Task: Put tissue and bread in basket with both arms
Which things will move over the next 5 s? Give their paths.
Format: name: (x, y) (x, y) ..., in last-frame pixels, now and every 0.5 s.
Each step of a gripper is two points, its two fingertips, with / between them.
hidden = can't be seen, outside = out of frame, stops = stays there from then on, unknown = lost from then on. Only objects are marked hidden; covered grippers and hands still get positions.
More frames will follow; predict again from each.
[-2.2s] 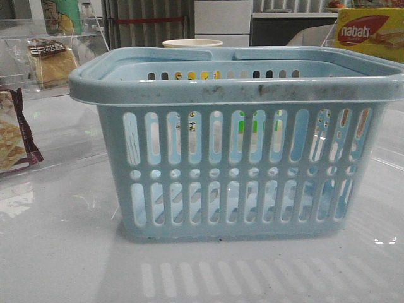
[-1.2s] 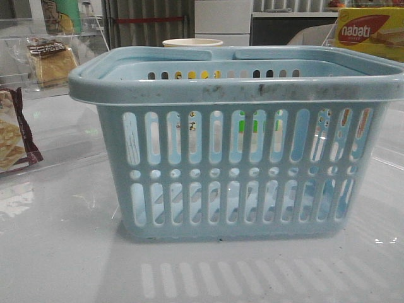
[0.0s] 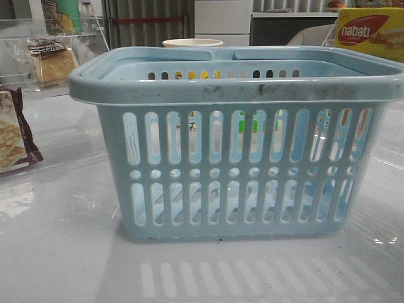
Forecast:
black tissue pack: hidden hidden hidden hidden hidden hidden hidden (249, 136) (263, 193) (260, 201) (260, 201)

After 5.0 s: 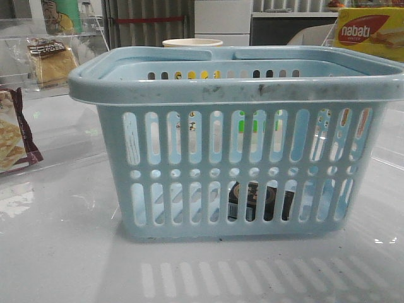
bread in clear wrapper: (51, 63) (52, 63) (53, 63) (55, 62) (58, 61) (61, 23) (116, 0) (187, 24) (215, 94) (210, 156) (214, 155)
left gripper: outside outside outside (56, 58)/(9, 57) (54, 59)/(24, 59) outside outside outside (217, 74)/(205, 78) (221, 131)/(208, 135) outside

